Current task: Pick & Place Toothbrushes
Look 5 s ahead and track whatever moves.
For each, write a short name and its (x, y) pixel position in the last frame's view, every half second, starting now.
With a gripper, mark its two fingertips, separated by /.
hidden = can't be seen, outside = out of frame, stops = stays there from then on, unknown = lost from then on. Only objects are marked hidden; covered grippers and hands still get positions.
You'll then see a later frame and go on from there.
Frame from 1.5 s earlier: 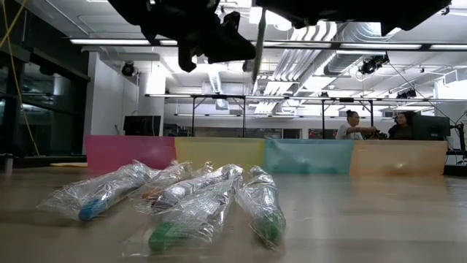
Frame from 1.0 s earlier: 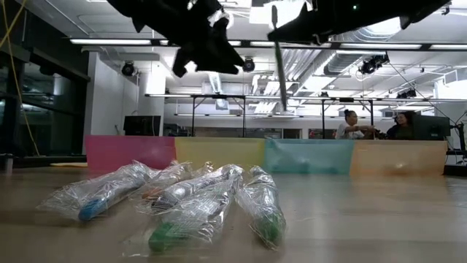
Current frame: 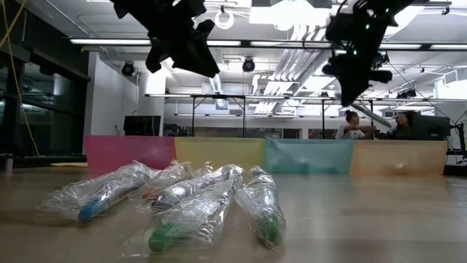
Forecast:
wrapped blue toothbrush: (102, 191) (102, 191) (102, 191) (102, 191) (102, 191) (102, 191) (69, 193) (48, 190) (136, 146) (217, 110) (228, 103)
robot's left gripper: (218, 73)/(214, 76) (212, 78)/(208, 81) (205, 85)/(200, 87) (179, 96)/(171, 98) (150, 122)/(133, 123) (148, 154)/(116, 158) (139, 178)/(121, 180) (111, 170)/(111, 170) (200, 109)/(200, 109) (253, 68)/(253, 68) (261, 54)/(261, 54)
robot's right gripper: (344, 104)/(345, 104) (352, 126)/(354, 126) (348, 114)/(358, 115) (347, 83)/(354, 88) (352, 77)/(357, 84) (351, 73)/(356, 80) (352, 71)/(356, 78) (349, 76)/(352, 82) (322, 76)/(320, 84) (290, 71)/(288, 81) (244, 72)/(245, 80)

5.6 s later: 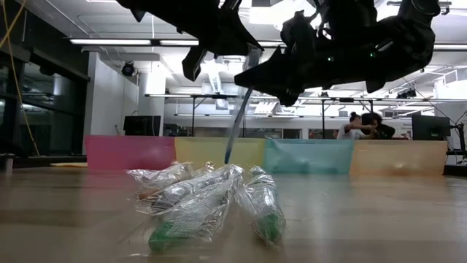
wrapped blue toothbrush: (242, 104) (260, 94) (289, 86) (310, 94) (311, 114) hidden hidden hidden hidden hidden hidden
robot's left gripper: (261, 54)/(261, 54) (233, 43)/(230, 48) (195, 77)/(191, 80) (190, 97)/(186, 100) (188, 98)/(184, 101) (187, 99)/(183, 102) (186, 99)/(182, 103) (183, 102)/(176, 105) (181, 139)/(161, 148) (186, 163)/(161, 174) (172, 173)/(165, 176)
robot's right gripper: (235, 79)/(235, 79) (242, 82)/(242, 83) (286, 65)/(286, 65) (303, 83)/(303, 83) (298, 108)/(299, 108) (294, 121)/(299, 123) (307, 108)/(316, 112) (326, 105)/(332, 111) (334, 101)/(338, 107) stops

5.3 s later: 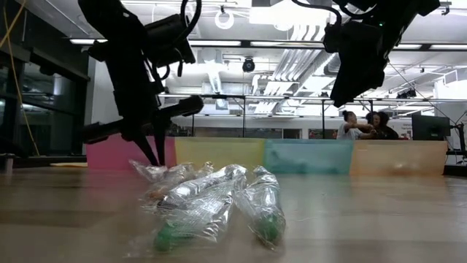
toothbrush in clear wrapper: (151, 172) (178, 135) (206, 103) (216, 102) (220, 128) (223, 132) hidden hidden hidden hidden hidden
robot's left gripper: (161, 172)/(161, 173) (173, 120)/(173, 120) (205, 92)/(205, 92) (211, 95)/(211, 95) (211, 121)/(211, 121) (212, 126)/(212, 126) (212, 126)/(211, 126) (214, 116)/(204, 123) (210, 122)/(196, 127) (218, 145)/(203, 151) (213, 166)/(197, 170)

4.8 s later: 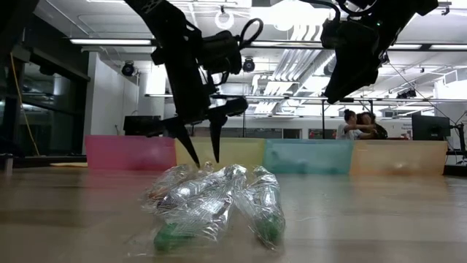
wrapped orange toothbrush: (200, 174) (203, 170) (210, 145) (220, 115) (225, 118) (226, 125) hidden hidden hidden hidden hidden
robot's left gripper: (215, 162)/(199, 166) (207, 169)/(202, 170) (203, 156)/(203, 156) (214, 114)/(213, 114) (213, 114)/(213, 114) (212, 116)/(212, 116) (212, 124)/(206, 126) (211, 114)/(196, 117) (211, 117)/(190, 121) (202, 136)/(176, 142) (191, 155)/(164, 161)

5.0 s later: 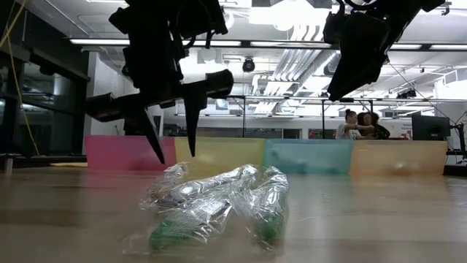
wrapped orange toothbrush: (164, 185) (166, 185) (159, 183) (201, 118) (224, 108) hidden hidden hidden hidden hidden hidden
robot's left gripper: (191, 155)/(164, 161) (194, 176)/(172, 181) (172, 174)/(172, 174) (197, 112)/(197, 112) (214, 106)/(214, 106) (215, 117)/(215, 117) (220, 118)/(211, 121) (212, 117)/(199, 120) (224, 124)/(207, 130) (252, 140)/(221, 153) (259, 160)/(227, 174)

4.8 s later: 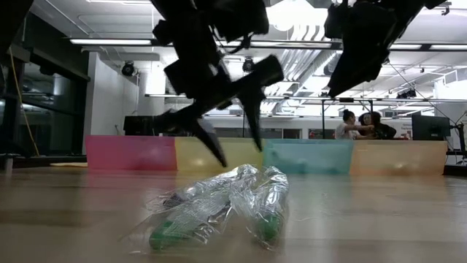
wrapped purple toothbrush: (202, 188) (202, 188) (198, 180) (153, 153) (157, 116) (160, 122) (158, 130) hidden hidden hidden hidden
wrapped green toothbrush: (196, 216) (196, 216) (288, 210) stops
wrapped green toothbrush: (267, 207) (267, 207) (327, 204) stops
robot's left gripper: (260, 148)/(228, 163) (254, 170)/(228, 180) (218, 177)/(216, 177) (161, 135)/(161, 135) (152, 90)/(152, 90) (146, 110)/(145, 110) (160, 114)/(146, 116) (158, 115)/(147, 116) (175, 93)/(161, 97) (155, 84)/(138, 97) (143, 89)/(124, 104)
robot's right gripper: (329, 88)/(330, 95) (328, 87)/(329, 95) (328, 87)/(330, 95) (328, 87)/(330, 95) (327, 87)/(329, 95) (327, 87)/(329, 95) (326, 87)/(330, 95) (318, 68)/(326, 84) (283, 76)/(297, 100) (252, 114)/(279, 129) (272, 143)/(302, 152)

